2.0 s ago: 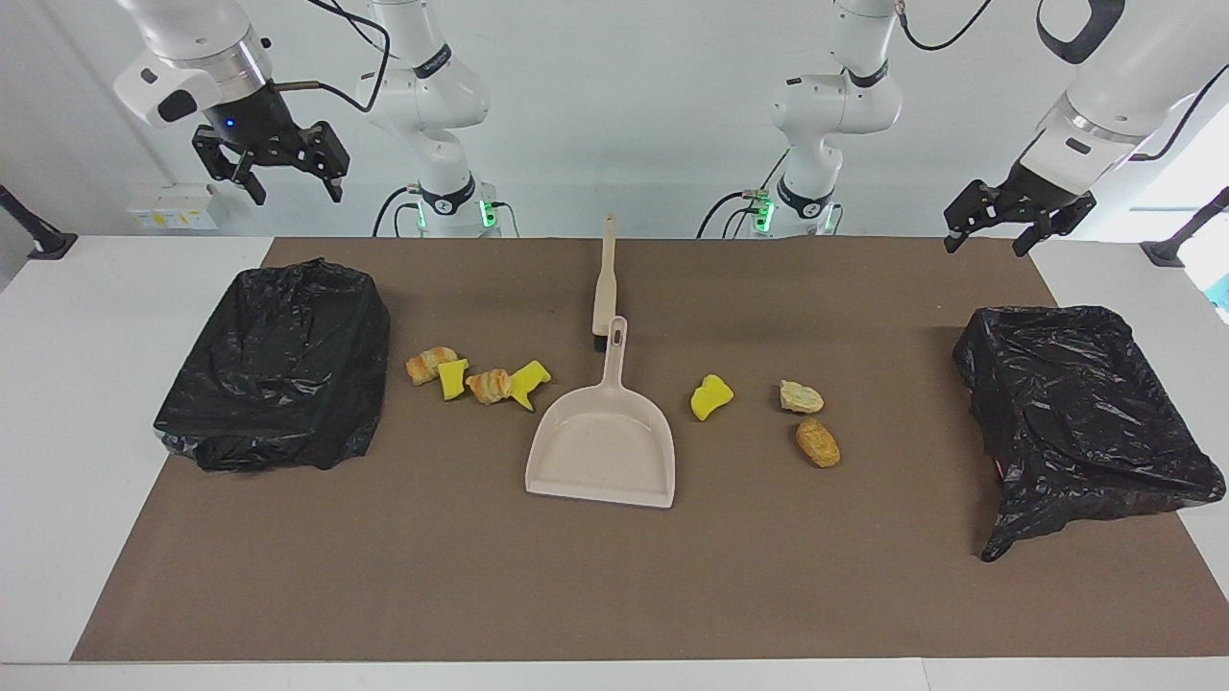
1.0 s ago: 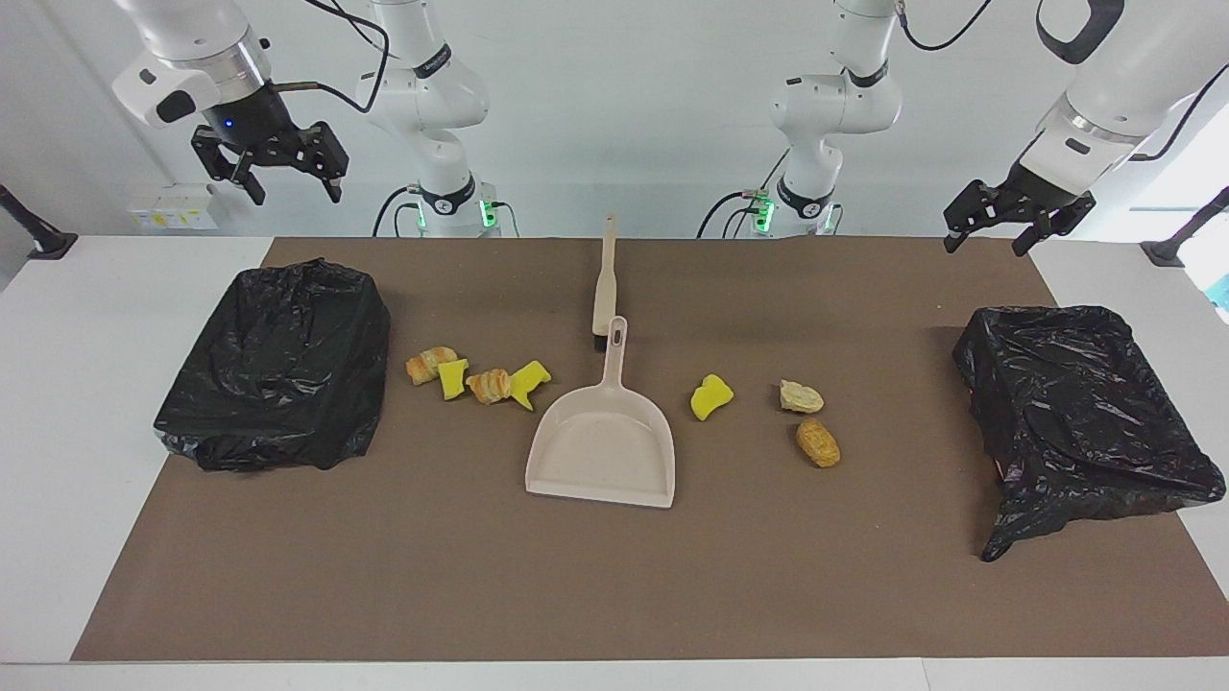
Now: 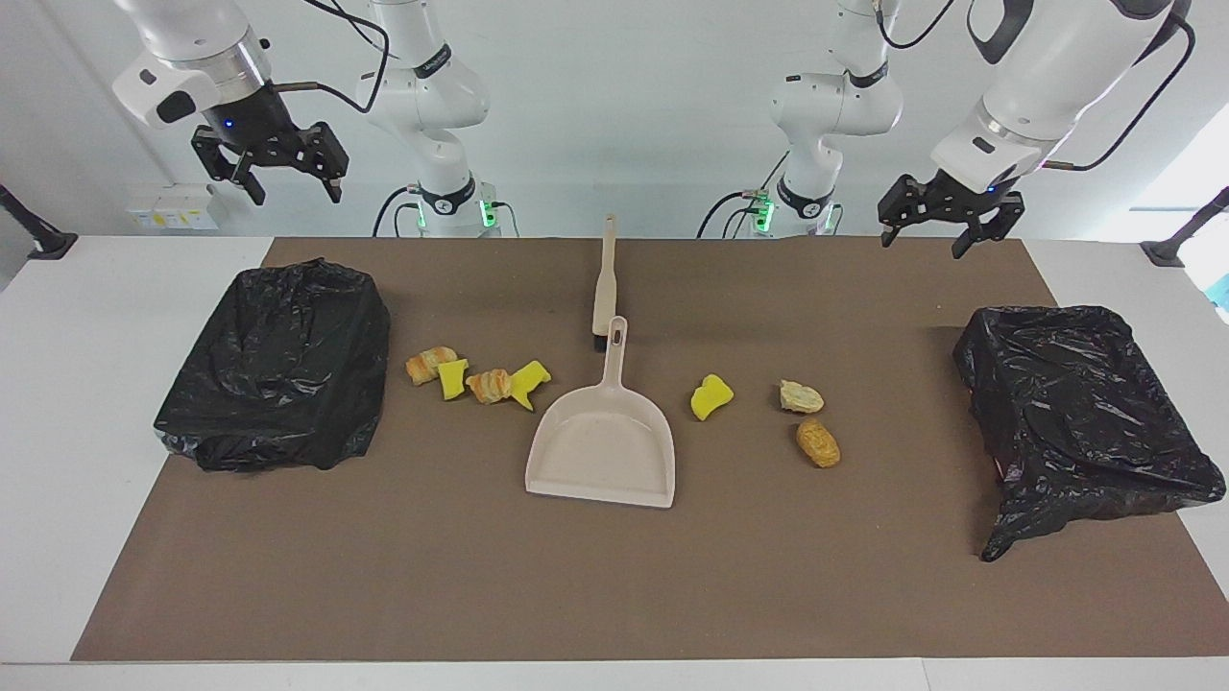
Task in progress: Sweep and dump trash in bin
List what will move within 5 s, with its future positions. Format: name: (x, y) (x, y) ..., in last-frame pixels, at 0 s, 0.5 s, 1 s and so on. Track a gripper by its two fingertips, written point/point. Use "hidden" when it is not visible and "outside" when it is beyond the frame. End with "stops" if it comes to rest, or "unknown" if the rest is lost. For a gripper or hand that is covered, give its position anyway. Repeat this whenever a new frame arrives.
beige hand brush: (605, 290) (605, 290) (605, 290) (605, 290) (605, 290) (606, 290) (615, 293) (651, 302) (712, 330) (791, 384) (868, 422)
robot's left gripper: (890, 243)/(956, 252) (836, 239)/(900, 253) (732, 257)/(790, 268) (647, 266)/(698, 274) (598, 255)/(643, 264) (592, 250)/(632, 258) (610, 259)/(622, 260) (648, 260)/(661, 261) (699, 287)/(713, 286) (771, 333)/(786, 331) (847, 374)/(863, 373)
robot's right gripper: (264, 200)/(334, 198) (264, 200)/(334, 198) (264, 200)/(335, 198) (264, 199)/(335, 198) (264, 199)/(335, 198) (263, 199)/(334, 197) (263, 199)/(334, 197) (262, 199)/(332, 197) (268, 201)/(338, 199) (396, 284)/(463, 279) (520, 355)/(578, 357)

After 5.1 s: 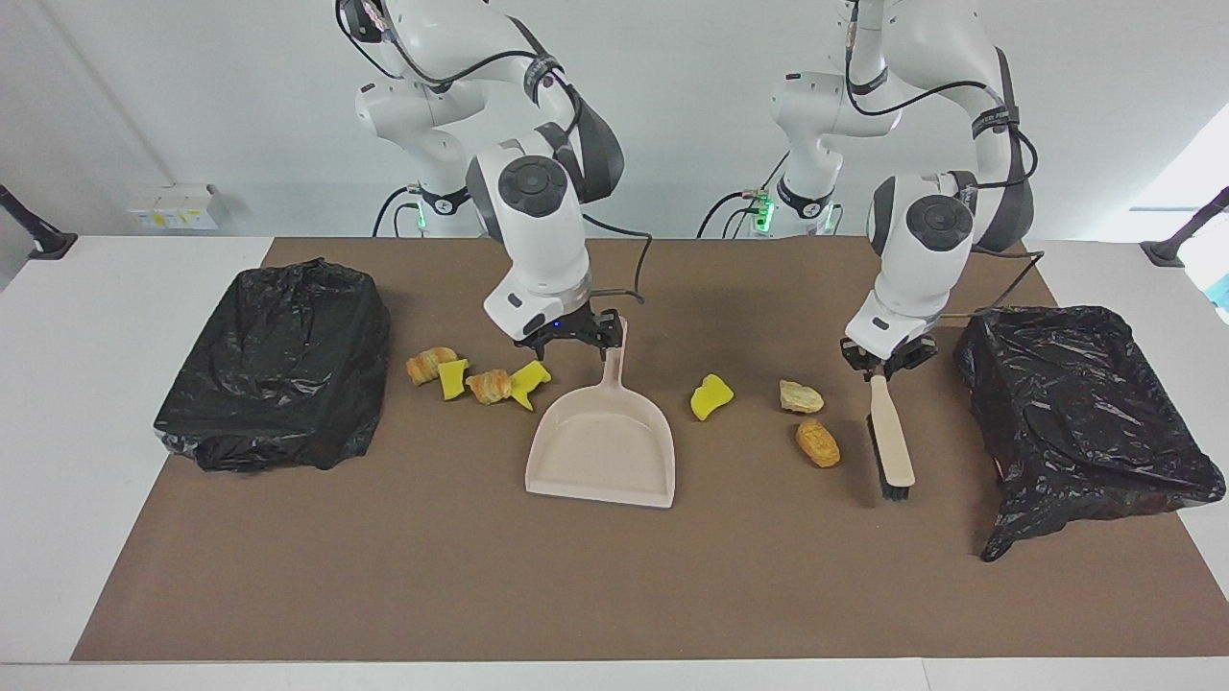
beige hand brush: (887, 430) (881, 428) (846, 411) (808, 396) (777, 386) (782, 385) (783, 382) (783, 382) (781, 381) (735, 364) (674, 341)
beige dustpan: (603, 436) (603, 436) (603, 436) (604, 436) (609, 433) (588, 406) (593, 389) (620, 375) (631, 378) stops
yellow-green sponge chunk: (710, 395) (710, 395) (710, 395) (710, 395) (710, 395) (710, 395) (710, 395) (710, 395) (710, 395) (675, 385) (628, 372)
pale bread piece: (801, 395) (801, 395) (794, 393) (778, 388) (745, 380) (745, 380) (745, 380) (745, 380) (745, 380) (705, 367) (651, 350)
golden brown nugget: (818, 443) (818, 443) (804, 436) (778, 425) (747, 417) (747, 417) (747, 417) (747, 417) (747, 417) (702, 414) (641, 410)
robot's left gripper: (866, 378)/(882, 377) (870, 377)/(885, 379) (842, 361)/(856, 363) (804, 350)/(818, 353) (772, 340)/(786, 342) (775, 338)/(789, 340) (777, 333)/(791, 334) (773, 331)/(787, 332) (769, 330)/(783, 331) (736, 320)/(749, 322) (657, 290)/(670, 293)
robot's right gripper: (542, 356)/(599, 357) (595, 362)/(648, 365) (592, 361)/(640, 366) (606, 360)/(624, 362) (582, 359)/(599, 356) (515, 358)/(526, 345) (506, 378)/(510, 362) (541, 369)/(543, 354) (554, 371)/(557, 356) stops

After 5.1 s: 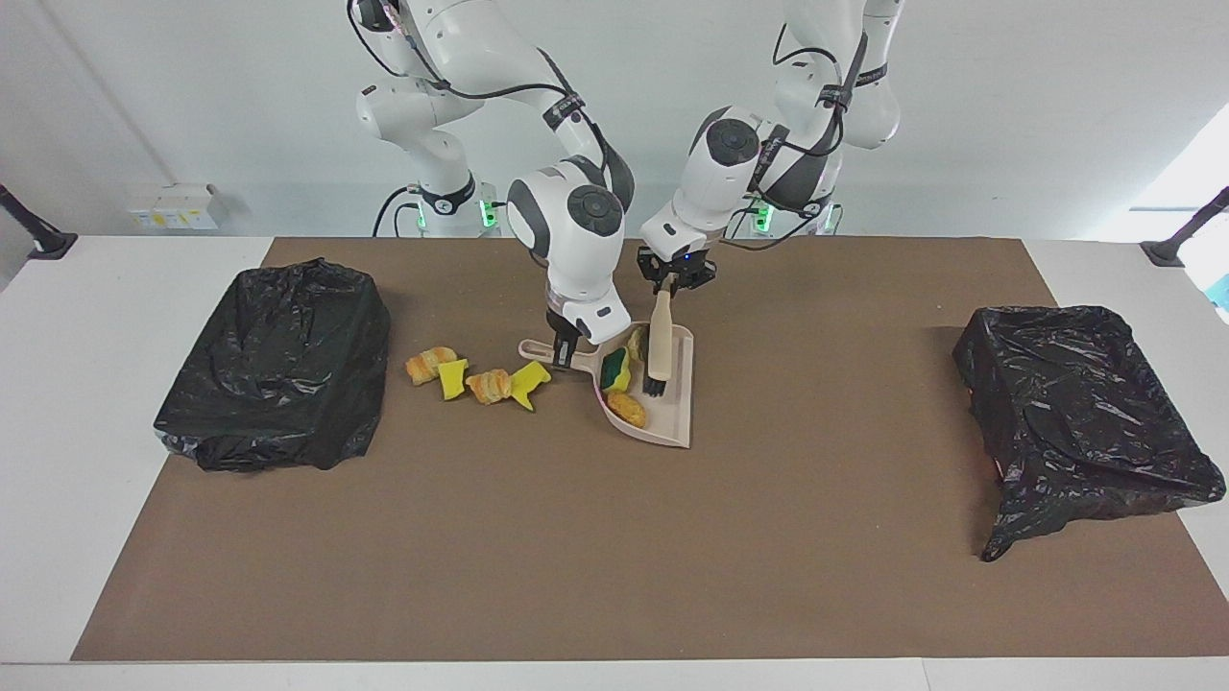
beige hand brush: (659, 336) (729, 367) (752, 361) (694, 323) (660, 302) (653, 296) stops
beige dustpan: (636, 378) (627, 381) (570, 379) (435, 330) (309, 298) (208, 284) (224, 284) (225, 286) (232, 289) stops
yellow-green sponge chunk: (616, 369) (611, 373) (551, 366) (416, 313) (295, 285) (196, 271) (217, 276) (228, 283) (249, 293) (261, 294) (273, 294)
pale bread piece: (638, 345) (649, 362) (594, 360) (467, 312) (348, 283) (252, 271) (270, 274) (339, 302) stops
golden brown nugget: (626, 409) (614, 410) (543, 407) (395, 356) (272, 326) (173, 309) (217, 321) (313, 344) (325, 347) stops
robot's left gripper: (656, 292)/(668, 295) (717, 321)/(730, 322) (734, 317)/(747, 315) (675, 285)/(688, 283) (638, 263)/(650, 262) (637, 271)/(671, 267) (684, 321)/(729, 309) (788, 328)/(841, 324) (892, 287)/(953, 292) (926, 275)/(989, 280) (964, 259)/(1027, 261)
robot's right gripper: (559, 369)/(562, 355) (553, 372)/(556, 358) (482, 353)/(490, 338) (344, 283)/(358, 270) (166, 250)/(182, 237) (99, 233)/(114, 220) (116, 245)/(125, 229) (116, 249)/(125, 233) (126, 247)/(135, 231) (118, 240)/(126, 223) (133, 236)/(140, 219)

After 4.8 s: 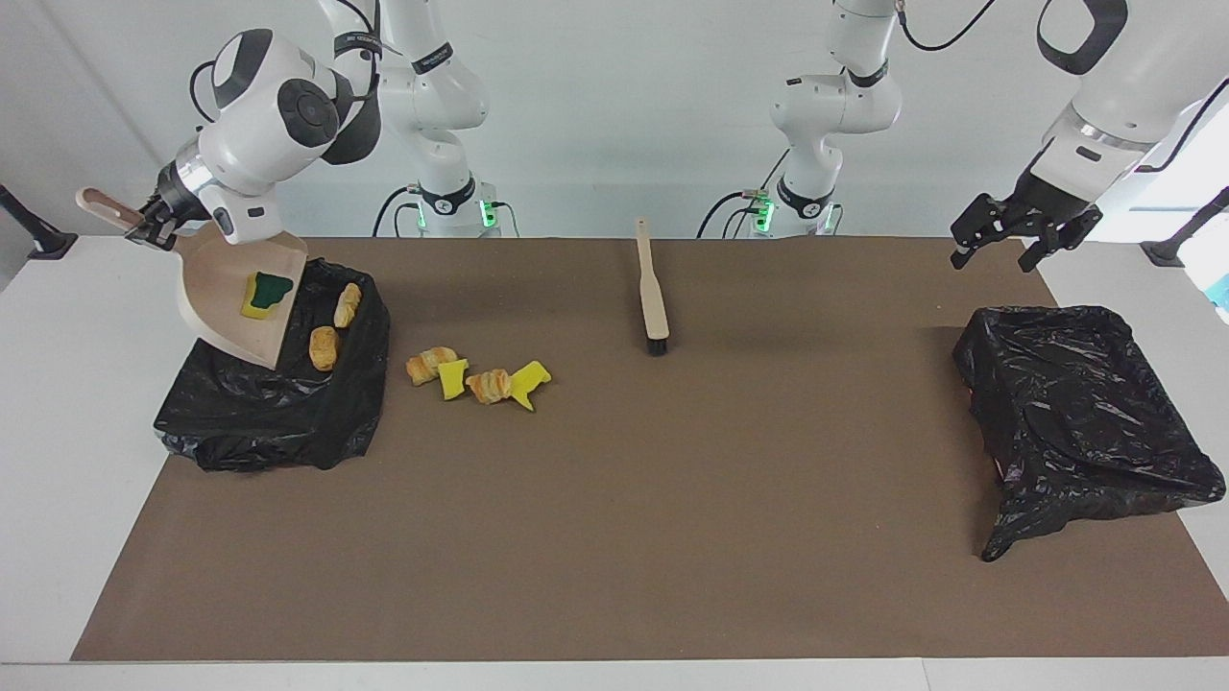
beige dustpan: (234, 288) (246, 286) (238, 286) (240, 273) (278, 243) (385, 303) (512, 382) (625, 456) (657, 484) (665, 484) (672, 486)
yellow-green sponge chunk: (267, 294) (280, 294) (277, 300) (311, 311) (311, 311) hidden (311, 311) stops
robot's right gripper: (132, 237)/(139, 220) (156, 237)/(163, 220) (151, 238)/(156, 220) (152, 226)/(158, 207) (179, 169)/(194, 156) (321, 218)/(342, 212) (480, 289)/(501, 287) (604, 374)/(623, 371) (647, 405)/(665, 405) (649, 402)/(667, 401) (624, 388)/(670, 384)

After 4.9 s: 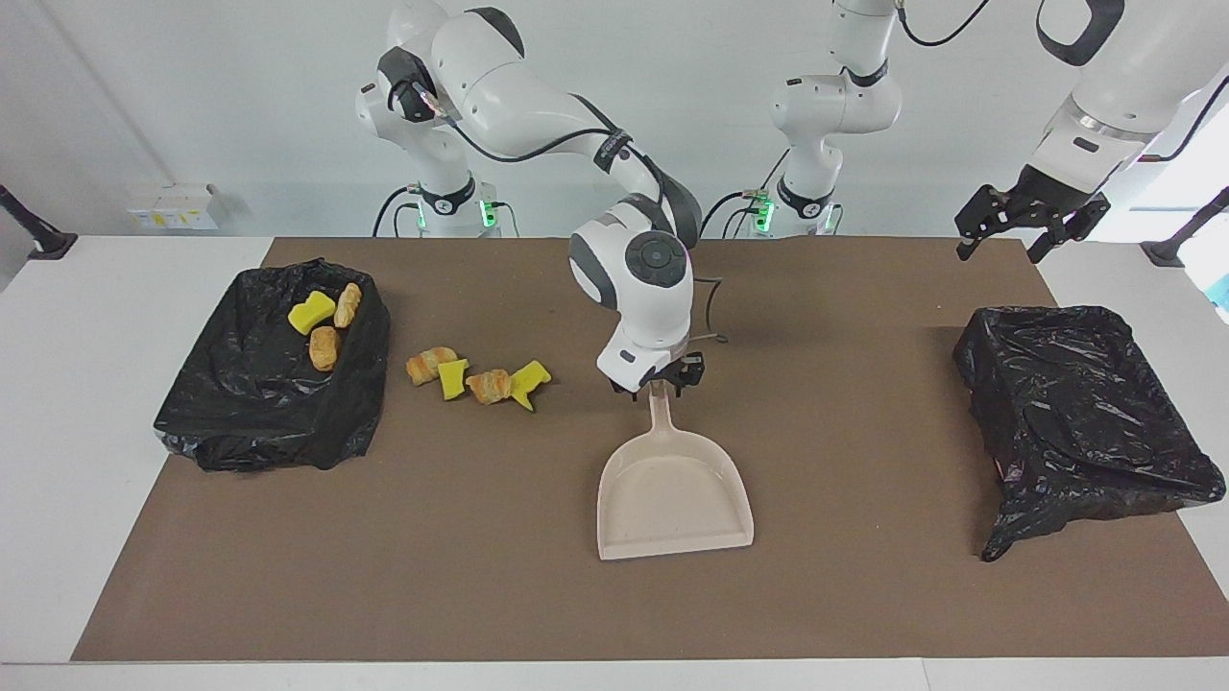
beige hand brush: (651, 294) (651, 294) (651, 294) (651, 294) (651, 294) (651, 294) (651, 294) (651, 294) (552, 292) (457, 321) (439, 340)
beige dustpan: (672, 486) (672, 486) (672, 486) (672, 486) (672, 486) (672, 486) (672, 486) (691, 491) (683, 473) (673, 432) (653, 401)
robot's left gripper: (965, 255)/(1031, 257) (943, 263)/(1007, 267) (865, 311)/(928, 321) (793, 348)/(854, 357) (687, 386)/(744, 392) (631, 384)/(685, 387) (644, 400)/(672, 400) (681, 401)/(700, 402) (713, 384)/(731, 392) (742, 363)/(753, 377) (721, 341)/(728, 355)
robot's right gripper: (635, 397)/(673, 393) (610, 308)/(665, 301) (615, 239)/(661, 228) (600, 235)/(644, 224) (611, 247)/(654, 236) (616, 253)/(659, 242) (627, 257)/(655, 250) (636, 257)/(649, 255) (547, 239)/(561, 239) (424, 271)/(440, 272) (406, 294)/(420, 295)

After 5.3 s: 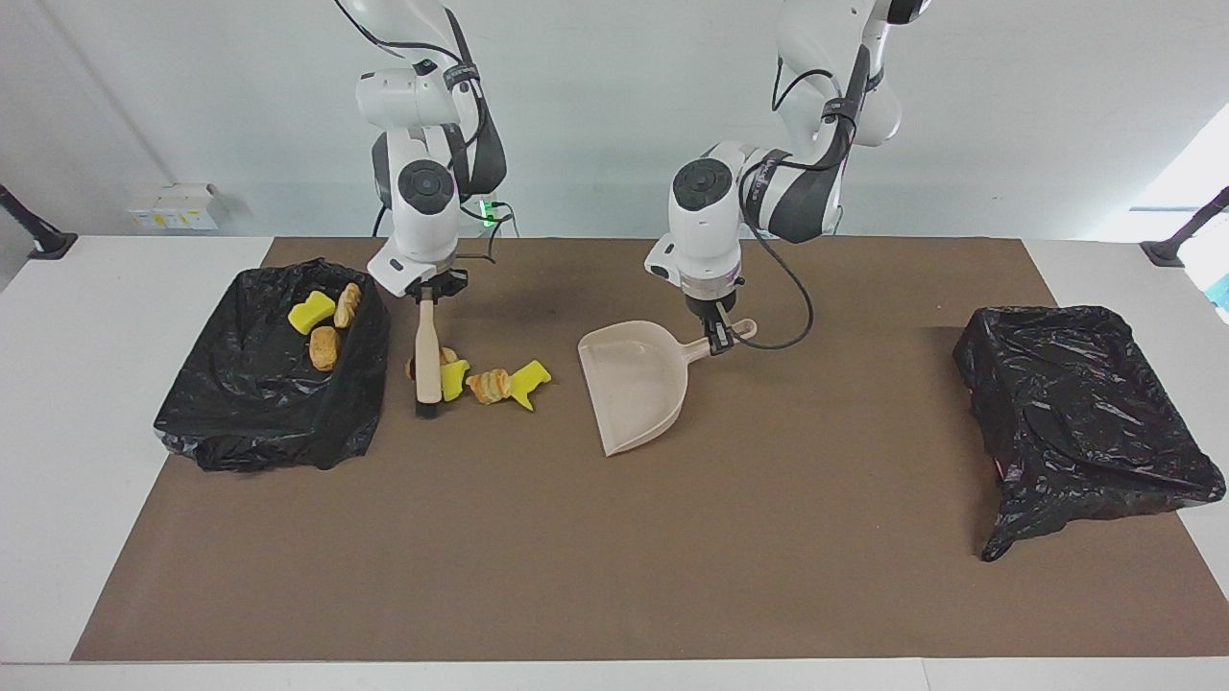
beige hand brush: (426, 353) (505, 351) (566, 341) (529, 327) (483, 321) (519, 330) (565, 335) (568, 325) (561, 296) (593, 258) (592, 271)
beige dustpan: (639, 380) (633, 371) (630, 368) (628, 367) (627, 366) (627, 360) (630, 357) (647, 364) (703, 379) (785, 393) (885, 390)
striped bread roll: (434, 363) (503, 363) (547, 359) (543, 357) (543, 357) (557, 355) (590, 353) (626, 358) (679, 369) (759, 382) (858, 378)
small yellow sponge block: (453, 378) (532, 376) (593, 369) (607, 365) (606, 364) (607, 359) (626, 353) (658, 356) (715, 370) (797, 382) (897, 380)
small croissant: (490, 386) (547, 399) (587, 406) (595, 401) (594, 399) (595, 393) (603, 388) (627, 395) (685, 416) (768, 436) (870, 432)
notched yellow sponge piece: (528, 382) (577, 400) (604, 412) (609, 411) (608, 409) (608, 402) (619, 395) (647, 401) (712, 422) (805, 441) (912, 438)
robot's left gripper: (711, 339)/(716, 353) (704, 335)/(708, 349) (702, 338)/(705, 351) (699, 340)/(702, 354) (698, 339)/(701, 352) (699, 336)/(702, 349) (701, 333)/(704, 346) (711, 338)/(714, 352) (775, 353)/(779, 368) (872, 363)/(879, 380) (1008, 361)/(1017, 378)
robot's right gripper: (421, 300)/(435, 301) (493, 300)/(506, 298) (568, 288)/(582, 285) (527, 267)/(542, 265) (467, 262)/(482, 261) (510, 279)/(523, 277) (569, 282)/(582, 280) (557, 274)/(571, 271) (539, 230)/(553, 229) (583, 212)/(596, 211) (582, 228)/(595, 228)

